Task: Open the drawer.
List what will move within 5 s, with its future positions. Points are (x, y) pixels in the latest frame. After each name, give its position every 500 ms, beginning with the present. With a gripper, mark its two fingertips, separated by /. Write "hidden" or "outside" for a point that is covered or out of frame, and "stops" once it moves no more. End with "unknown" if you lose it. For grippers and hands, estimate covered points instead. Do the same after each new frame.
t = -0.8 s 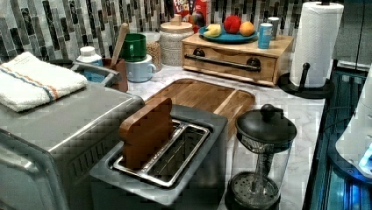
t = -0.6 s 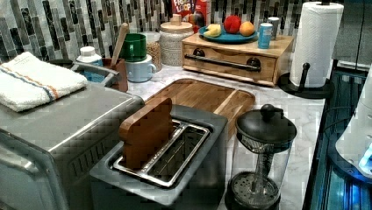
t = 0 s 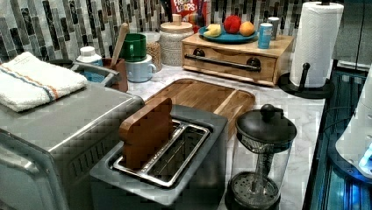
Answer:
robot gripper: (171, 21)/(199, 20) (187, 33)/(208, 29) (197, 42)/(214, 34) (201, 44)/(216, 36) (205, 47)/(217, 38) (210, 52)/(220, 42) (215, 66)/(225, 55) (219, 77)/(228, 65) (214, 79)/(226, 67) (208, 80)/(222, 68) (199, 85)/(215, 72)

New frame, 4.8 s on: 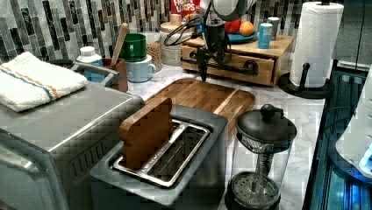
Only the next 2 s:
wooden drawer with black handle: (226, 65) (221, 70) (215, 75) stops
robot gripper: (204, 81)/(219, 68) (192, 91)/(208, 77) (181, 100)/(198, 85) (176, 104)/(194, 88) (176, 104)/(194, 88)

